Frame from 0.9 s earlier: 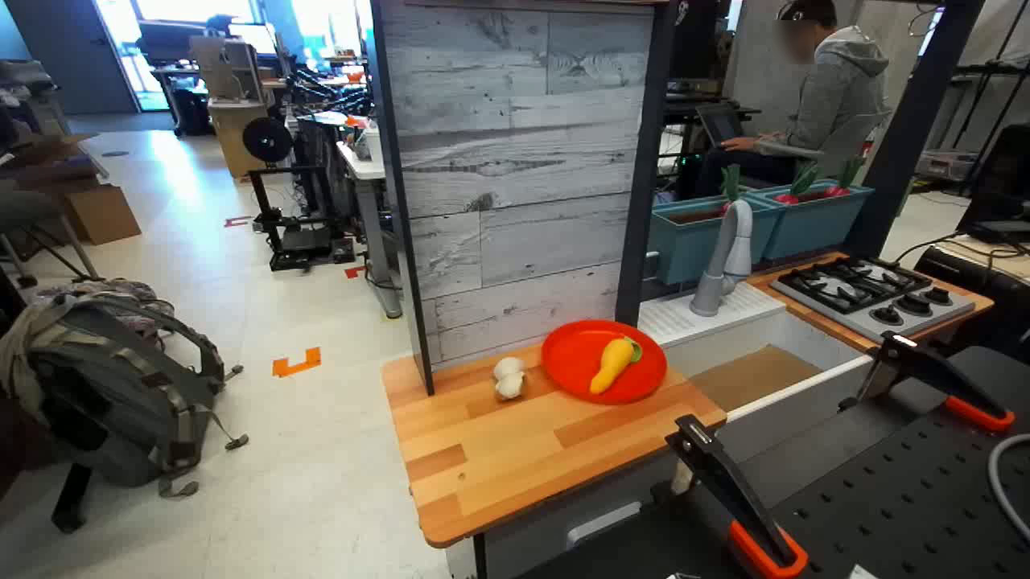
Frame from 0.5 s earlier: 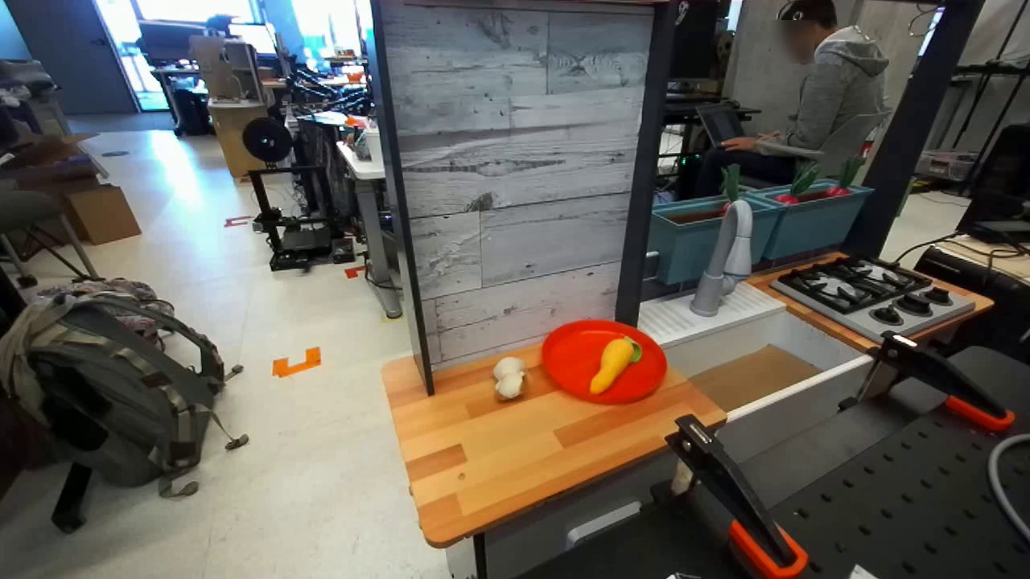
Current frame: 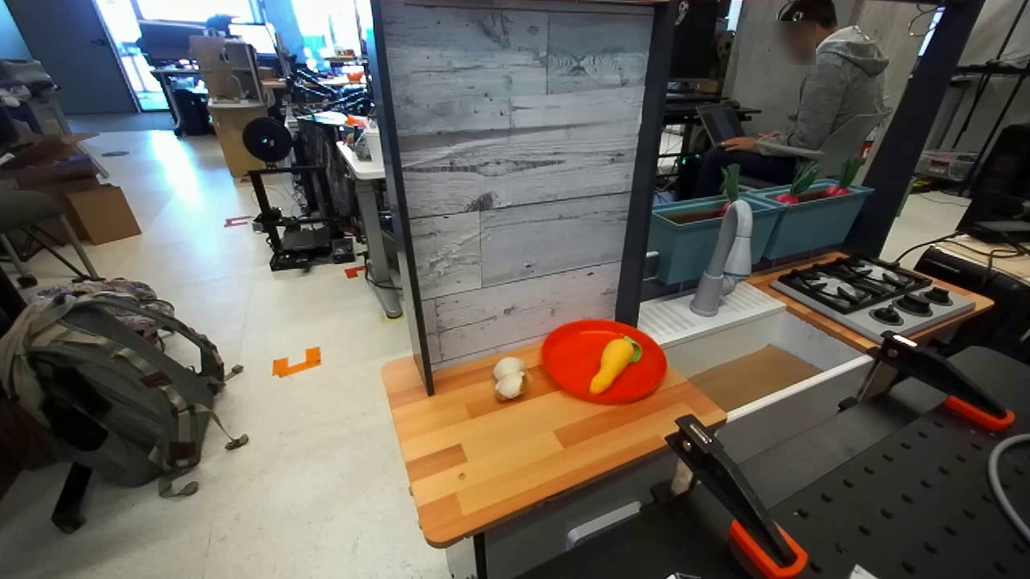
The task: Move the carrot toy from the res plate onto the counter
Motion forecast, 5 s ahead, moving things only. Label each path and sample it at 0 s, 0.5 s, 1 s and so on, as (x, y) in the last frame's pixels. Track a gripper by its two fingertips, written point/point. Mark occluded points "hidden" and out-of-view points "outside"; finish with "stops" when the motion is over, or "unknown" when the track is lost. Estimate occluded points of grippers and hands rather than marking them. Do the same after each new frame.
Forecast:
gripper: outside outside outside outside outside (970, 19)/(892, 2) (762, 144)/(681, 143) (687, 248)/(614, 249) (661, 306)/(596, 307) (642, 338)/(582, 341) (632, 363)/(584, 368)

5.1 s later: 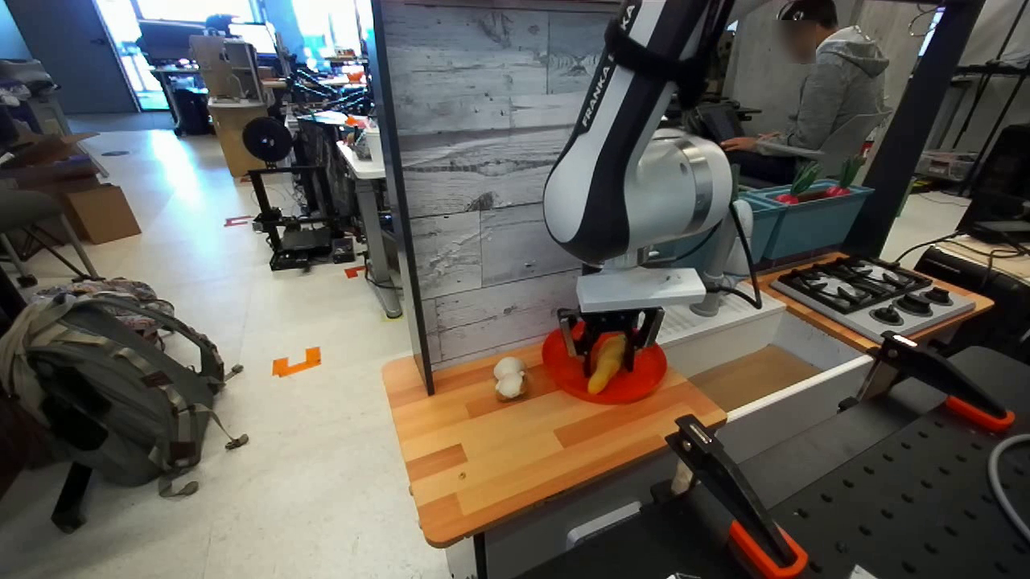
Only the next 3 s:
yellow carrot toy: (610, 360) (608, 354) (601, 317) (548, 322) (522, 376) (518, 415) (517, 425)
gripper: (628, 367)/(587, 373) (612, 362)/(603, 363) (605, 316)/(598, 317) (548, 320)/(541, 323) (523, 374)/(516, 378) (518, 416)/(512, 421) (528, 402)/(494, 432)

